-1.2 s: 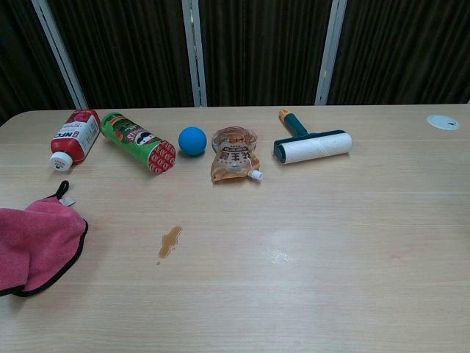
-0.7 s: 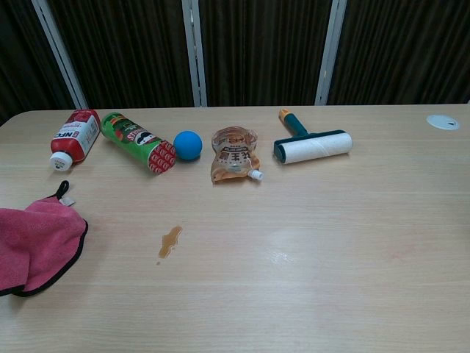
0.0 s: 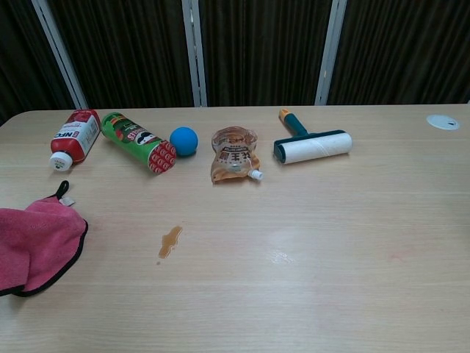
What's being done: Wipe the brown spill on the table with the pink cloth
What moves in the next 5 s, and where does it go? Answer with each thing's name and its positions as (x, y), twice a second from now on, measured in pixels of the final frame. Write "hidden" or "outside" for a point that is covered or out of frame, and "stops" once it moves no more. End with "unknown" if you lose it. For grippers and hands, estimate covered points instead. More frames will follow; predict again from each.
pink cloth: (35, 246) (35, 246) (35, 246) (45, 223) (100, 178) (163, 195) (180, 226) (132, 218) (104, 213) (142, 226) (197, 245)
robot's left hand: outside outside (2, 223) (18, 216) (80, 138) (176, 177) (185, 217) (134, 210) (69, 192) (149, 223) (216, 257)

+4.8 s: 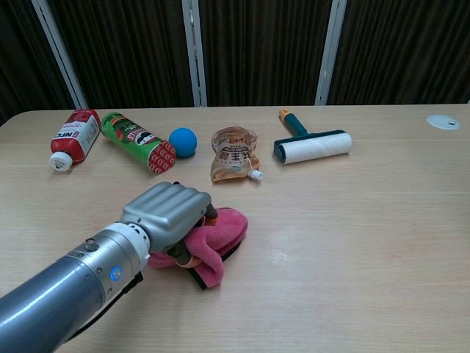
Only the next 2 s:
pink cloth: (195, 242) (201, 249) (131, 198) (88, 142) (70, 132)
robot's left hand: (201, 242) (198, 246) (122, 207) (94, 101) (45, 122)

